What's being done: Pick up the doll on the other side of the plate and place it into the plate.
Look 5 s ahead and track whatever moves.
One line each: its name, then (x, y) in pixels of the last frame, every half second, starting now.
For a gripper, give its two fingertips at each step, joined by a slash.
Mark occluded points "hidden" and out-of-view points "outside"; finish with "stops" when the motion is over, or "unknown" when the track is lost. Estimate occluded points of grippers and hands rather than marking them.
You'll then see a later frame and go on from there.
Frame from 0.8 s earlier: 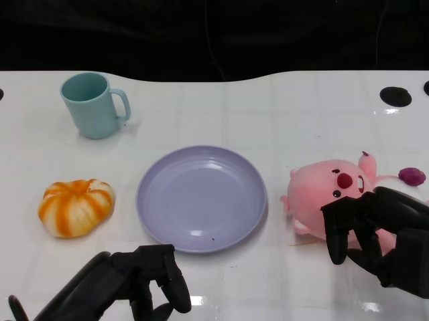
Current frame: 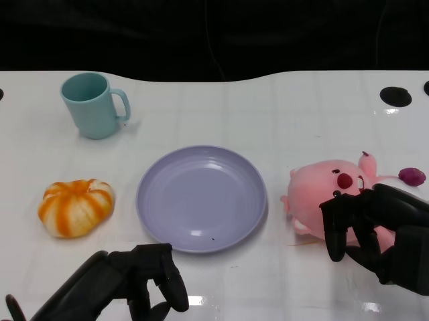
pink plush doll: (356, 203) (356, 203) (356, 203) (356, 203) (356, 203) (356, 203) (356, 200) (355, 198) (351, 195) (349, 191) (342, 185)
left gripper: (168, 304)/(183, 310) (167, 304)/(182, 311) (166, 304)/(182, 311) (165, 305)/(180, 312) (165, 305)/(180, 312) (165, 306)/(180, 312) (169, 308)/(184, 315) (172, 310)/(188, 317) (180, 316)/(196, 320) (179, 313)/(195, 320) (179, 311)/(195, 319)
right gripper: (345, 249)/(337, 260) (333, 245)/(316, 246) (321, 240)/(296, 231) (311, 231)/(280, 186) (322, 220)/(296, 133) (343, 220)/(316, 130) (338, 219)/(316, 141) (332, 219)/(316, 152) (326, 207)/(310, 152) (323, 200)/(312, 153) (317, 193)/(311, 150)

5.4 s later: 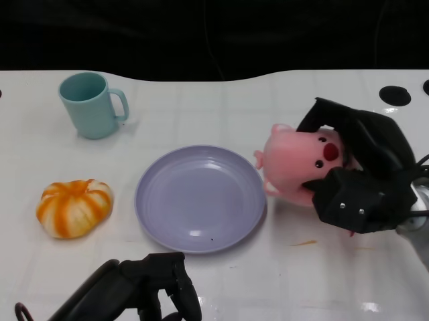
pink plush doll: (320, 171) (253, 150) (206, 156) (200, 172) (203, 172) stops
left gripper: (180, 313)/(196, 320) (190, 318)/(206, 320) (198, 315)/(214, 320) (200, 314)/(216, 320) (199, 314)/(216, 320) (198, 312)/(214, 320) (196, 310)/(212, 317) (194, 307)/(210, 315) (190, 306)/(206, 314) (180, 304)/(195, 311) (170, 306)/(185, 313)
right gripper: (302, 185)/(296, 135) (244, 169)/(230, 116) (199, 169)/(177, 123) (189, 167)/(160, 135) (193, 183)/(162, 122) (215, 196)/(182, 130) (250, 205)/(216, 152) (284, 215)/(249, 174) (326, 225)/(310, 235) (338, 250)/(326, 262) (333, 257)/(324, 268)

